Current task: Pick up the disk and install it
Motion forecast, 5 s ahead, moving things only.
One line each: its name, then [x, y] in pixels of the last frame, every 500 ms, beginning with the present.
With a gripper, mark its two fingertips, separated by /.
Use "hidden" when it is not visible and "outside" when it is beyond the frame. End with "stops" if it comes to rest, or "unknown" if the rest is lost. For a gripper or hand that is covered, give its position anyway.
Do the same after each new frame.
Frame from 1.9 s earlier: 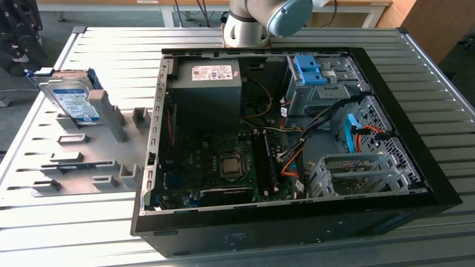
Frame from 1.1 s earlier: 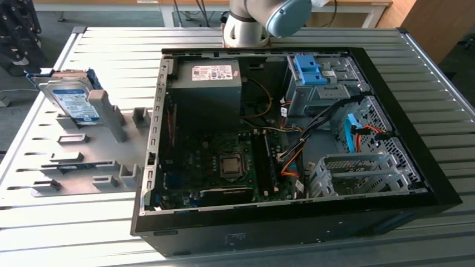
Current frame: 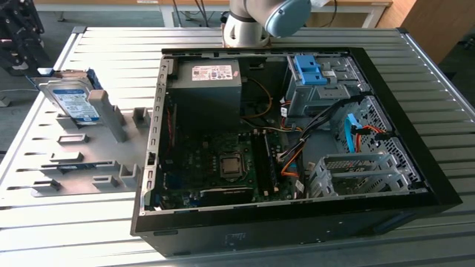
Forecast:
gripper: [48, 63]/[39, 77] [49, 65]/[40, 79] [49, 66]/[41, 80] [50, 68]/[42, 82] [51, 70]/[43, 85] [53, 73]/[45, 88] [55, 76]/[47, 90] [56, 79]/[49, 92] stops

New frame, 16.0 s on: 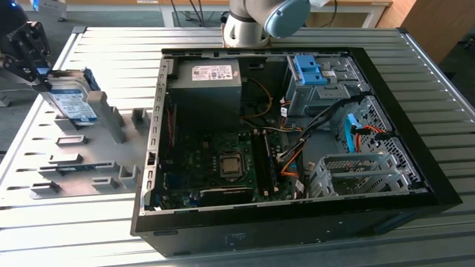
hard disk in blue caddy: [73, 96] [72, 94] [71, 93] [69, 91] [68, 89] [67, 88] [67, 87] [66, 86] [65, 85] stops
gripper: [54, 82]/[49, 91] [52, 80]/[47, 89] [51, 78]/[46, 87] [49, 76]/[44, 85] [48, 74]/[43, 83] [47, 73]/[41, 82] [47, 72]/[41, 81] [47, 72]/[41, 81] [46, 71]/[40, 80] [44, 68]/[38, 78] [42, 66]/[36, 75]

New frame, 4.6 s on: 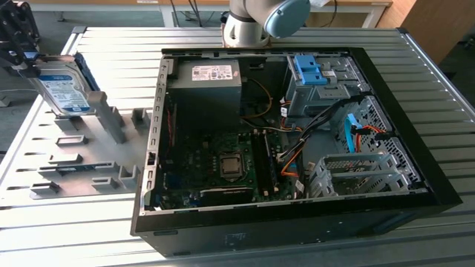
hard disk in blue caddy: [65, 84] [64, 82] [62, 81] [61, 79] [61, 78] [60, 77] [59, 75] [58, 74] [58, 73] stops
gripper: [44, 68]/[38, 77] [42, 66]/[36, 75] [41, 64]/[35, 73] [40, 62]/[33, 72] [38, 61]/[32, 70] [37, 59]/[31, 69] [36, 58]/[30, 67] [35, 57]/[29, 66] [35, 55]/[28, 65] stops

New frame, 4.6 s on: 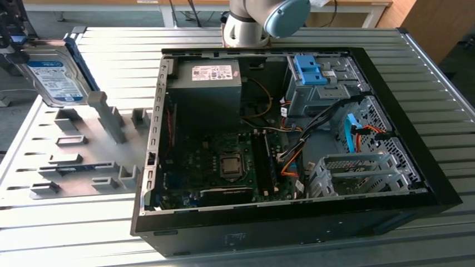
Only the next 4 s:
hard disk in blue caddy: [56, 72] [56, 71] [55, 69] [54, 68] [53, 67] [53, 66] [52, 65] stops
gripper: [33, 54]/[27, 63] [32, 52]/[26, 62] [31, 51]/[25, 60] [30, 49]/[23, 59] [29, 48]/[22, 57] [28, 46]/[21, 56] [27, 45]/[20, 55] stops

